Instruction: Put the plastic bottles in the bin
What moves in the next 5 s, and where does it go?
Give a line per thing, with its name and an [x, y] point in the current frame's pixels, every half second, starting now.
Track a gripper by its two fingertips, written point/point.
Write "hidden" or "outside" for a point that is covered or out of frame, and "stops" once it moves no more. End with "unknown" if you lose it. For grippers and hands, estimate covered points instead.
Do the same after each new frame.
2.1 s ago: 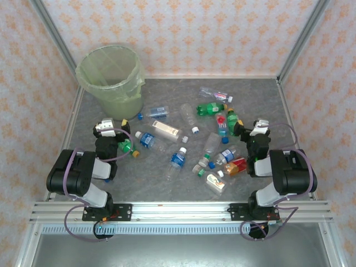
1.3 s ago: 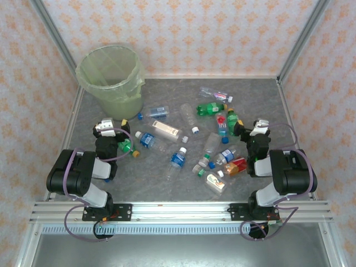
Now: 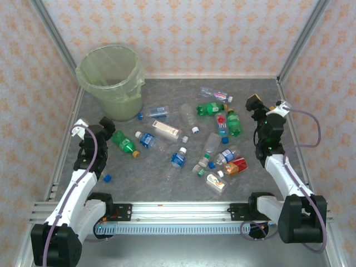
clear bottle with blue cap and blue label: [96, 167] [96, 167] [96, 166] [97, 165] [96, 158] [93, 132] [96, 94] [102, 63] [108, 68] hidden hidden
robot's left gripper: [89, 135]/[103, 120] [85, 157]/[99, 141] [80, 169]/[93, 152] [90, 170]/[99, 158] [89, 161]/[95, 152] [84, 138]/[89, 128] [84, 86]/[89, 76] [89, 56]/[96, 47] [94, 65]/[103, 55] [92, 67]/[106, 51] [111, 76]/[128, 62]
robot's right gripper: [256, 96]/[270, 107] [246, 93]/[261, 102] [243, 95]/[259, 103] [242, 95]/[258, 103] [240, 95]/[256, 103] [227, 89]/[242, 96] [210, 82]/[226, 87] [205, 86]/[222, 89] [209, 86]/[226, 88] [211, 90]/[228, 92] [212, 94]/[229, 97]

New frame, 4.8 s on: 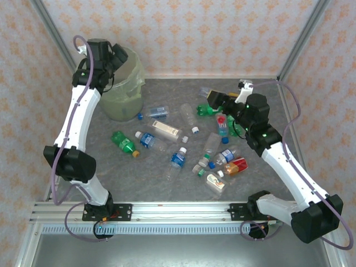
green bottle with yellow cap: [125, 143] [125, 143] [125, 143] [125, 143] [125, 145] [123, 144] [120, 137] [112, 107] [110, 77] [110, 64] [112, 66]
robot's left gripper: [102, 68]/[118, 52] [124, 96]/[142, 85] [122, 134]/[138, 122] [111, 148]/[126, 136] [113, 149]/[126, 139] [117, 148]/[125, 141] [113, 141]/[121, 133] [100, 106]/[109, 98] [97, 69]/[107, 61] [95, 57]/[104, 50] [99, 62]/[108, 54]
robot's right gripper: [211, 92]/[228, 94] [212, 98]/[228, 103] [193, 106]/[209, 109] [181, 105]/[199, 106] [178, 105]/[196, 106] [181, 105]/[198, 106] [179, 109]/[196, 109] [173, 110]/[189, 108] [181, 106]/[197, 102] [179, 108]/[196, 105] [180, 108]/[198, 105]

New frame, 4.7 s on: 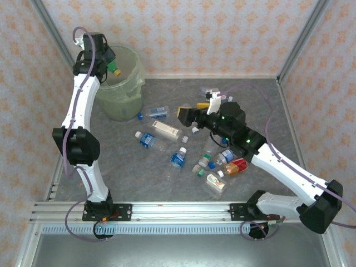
green bottle with yellow cap: [109, 63] [113, 69] hidden hidden hidden hidden hidden hidden hidden hidden hidden
green bottle with yellow cap: hidden hidden hidden hidden [234, 123] [234, 122] [233, 118] [232, 109] [230, 100] [203, 97] [198, 97]
robot's left gripper: [96, 58]/[105, 51] [99, 62]/[109, 54] [96, 64]/[113, 51] [97, 65]/[113, 52] [111, 75]/[129, 64] [125, 80]/[145, 72] [120, 85]/[140, 77] [125, 89]/[141, 79] [140, 85]/[151, 75] [177, 88]/[187, 82] [192, 92]/[201, 88]
robot's right gripper: [180, 109]/[197, 105] [181, 108]/[198, 104] [182, 107]/[200, 104] [196, 102]/[216, 106] [233, 108]/[245, 117] [234, 120]/[245, 127] [228, 122]/[239, 128] [228, 122]/[236, 127] [224, 107]/[233, 110] [198, 106]/[207, 106] [192, 107]/[200, 106]

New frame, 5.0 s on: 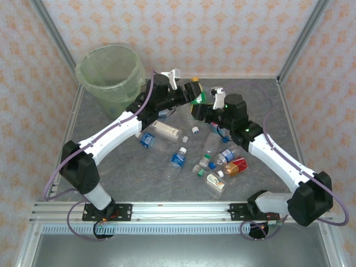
green bottle with yellow cap: [198, 97] [197, 97] [189, 93] [172, 85] [126, 63] [106, 60] [110, 73] [122, 83] stops
robot's left gripper: [192, 92]/[201, 88] [194, 95]/[204, 91] [195, 94]/[204, 90] [170, 80]/[178, 75] [111, 51]/[118, 43] [97, 55]/[105, 46] [93, 66]/[108, 52] [102, 71]/[117, 57] [119, 77]/[136, 65] [122, 89]/[139, 79] [119, 88]/[137, 78]
robot's right gripper: [192, 107]/[200, 106] [190, 107]/[198, 106] [189, 107]/[200, 106] [191, 101]/[207, 100] [191, 100]/[207, 99] [193, 101]/[209, 99] [192, 102]/[209, 101] [188, 102]/[205, 104] [195, 104]/[211, 110] [206, 97]/[216, 108] [207, 93]/[216, 107]

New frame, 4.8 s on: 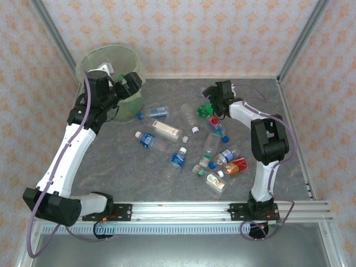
green bottle with yellow cap: [212, 108] [211, 106] [209, 105] [210, 103] [211, 103] [216, 109] [220, 114] [220, 111] [219, 106] stops
robot's right gripper: [207, 94]/[216, 107] [208, 94]/[217, 107] [211, 101]/[221, 113] [209, 96]/[218, 108] [208, 98]/[216, 111] [209, 98]/[217, 110] [220, 108]/[228, 121] [221, 109]/[228, 121] [224, 98]/[232, 109] [220, 101]/[228, 115] [218, 95]/[223, 110]

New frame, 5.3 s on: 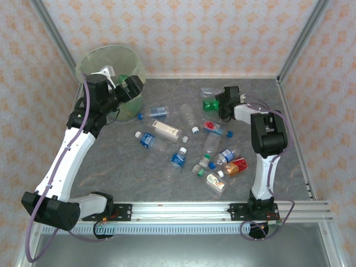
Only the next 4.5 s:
green bottle with yellow cap: [216, 105] [219, 107] [222, 109] [225, 111] [227, 94] [217, 84] [208, 78] [204, 77] stops
robot's left gripper: [123, 90]/[139, 81] [123, 91]/[139, 81] [123, 91]/[139, 81] [123, 91]/[139, 81] [142, 90]/[156, 82] [184, 95]/[194, 91] [193, 93]/[201, 91] [193, 89]/[202, 86] [189, 89]/[201, 87] [197, 87]/[205, 85]
robot's right gripper: [218, 99]/[222, 111] [223, 104]/[226, 115] [222, 102]/[227, 115] [226, 107]/[230, 116] [230, 85]/[235, 94] [213, 74]/[218, 81] [201, 71]/[206, 77] [202, 68]/[206, 73] [197, 71]/[201, 76] [198, 71]/[201, 75]

